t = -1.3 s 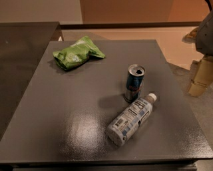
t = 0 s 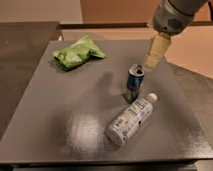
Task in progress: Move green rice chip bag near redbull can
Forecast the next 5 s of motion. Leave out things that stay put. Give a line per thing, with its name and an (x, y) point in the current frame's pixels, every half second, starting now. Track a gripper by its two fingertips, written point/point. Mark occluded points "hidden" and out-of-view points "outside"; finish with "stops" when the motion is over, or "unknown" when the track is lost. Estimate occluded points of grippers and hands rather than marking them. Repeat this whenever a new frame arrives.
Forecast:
green rice chip bag: (78, 54) (78, 54) (78, 54) (78, 54) (78, 54) (78, 54) (78, 54) (78, 54) (77, 53) (85, 51) (95, 49)
robot gripper with tan fingers: (146, 69)/(149, 24) (130, 66)/(135, 24) (113, 62)/(122, 24) (99, 61)/(109, 26) (91, 66)/(99, 32) (85, 69)/(91, 37) (82, 72)/(85, 41) (80, 68)/(82, 47) (80, 62)/(82, 53) (85, 53)/(87, 47) (94, 49)/(95, 44)

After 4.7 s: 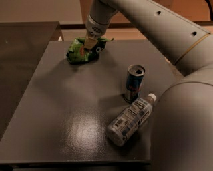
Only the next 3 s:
green rice chip bag: (87, 50) (98, 49) (109, 48) (118, 50) (120, 58) (118, 64) (113, 70)
robot gripper with tan fingers: (87, 50)/(89, 44) (97, 49)/(98, 43) (107, 47)/(108, 42) (115, 49)/(116, 44) (118, 57)/(119, 51) (116, 63)/(117, 57) (114, 68)/(115, 62)

